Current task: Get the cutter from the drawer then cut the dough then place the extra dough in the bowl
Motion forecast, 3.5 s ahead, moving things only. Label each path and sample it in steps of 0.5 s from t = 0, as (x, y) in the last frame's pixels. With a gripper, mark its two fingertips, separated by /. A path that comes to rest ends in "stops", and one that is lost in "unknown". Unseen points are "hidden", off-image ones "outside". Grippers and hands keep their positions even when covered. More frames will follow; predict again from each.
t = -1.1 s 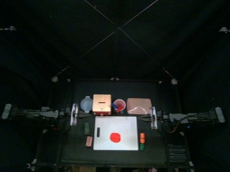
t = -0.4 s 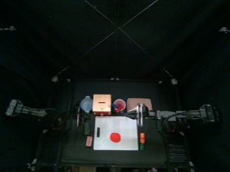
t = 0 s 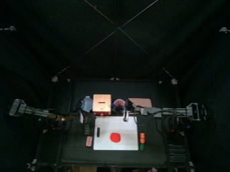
wooden drawer with red front: (102, 109) (102, 109) (102, 109) (102, 109) (102, 109) (102, 110) (102, 113) (102, 116)
robot's left gripper: (94, 114)/(95, 117) (95, 113)/(98, 114) (99, 114)/(103, 115) (100, 113)/(104, 113) (101, 112)/(105, 112) (101, 115)/(105, 115) (101, 119)/(104, 119) (101, 121)/(104, 122)
robot's right gripper: (115, 110)/(115, 110) (106, 104)/(106, 103) (101, 103)/(101, 103) stops

